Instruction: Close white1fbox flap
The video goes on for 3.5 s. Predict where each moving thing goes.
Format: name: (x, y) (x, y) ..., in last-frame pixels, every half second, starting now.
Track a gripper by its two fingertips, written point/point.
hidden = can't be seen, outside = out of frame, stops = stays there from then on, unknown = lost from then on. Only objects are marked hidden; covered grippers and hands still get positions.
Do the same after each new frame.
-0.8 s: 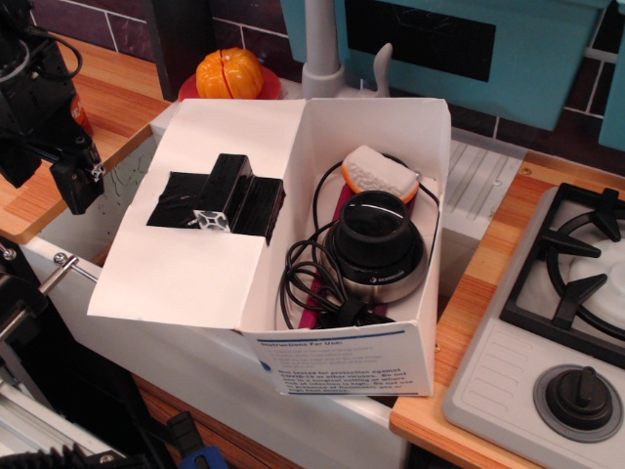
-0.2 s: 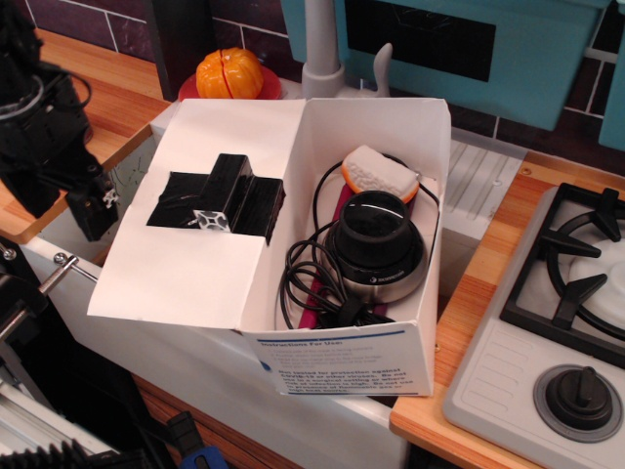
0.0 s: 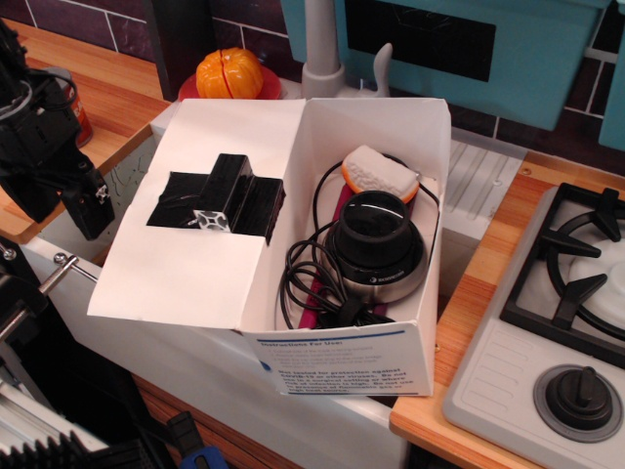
white box flap: (203, 210) (204, 206) (210, 188) (216, 170) (241, 163) (281, 169) (338, 191) (349, 216)
black robot gripper: (39, 221)/(93, 238) (72, 216)/(120, 223) (77, 179)/(132, 192) (82, 141)/(143, 162) (121, 123)/(195, 145) (186, 120)/(267, 142) (266, 136)/(347, 161) (304, 171)/(383, 190)

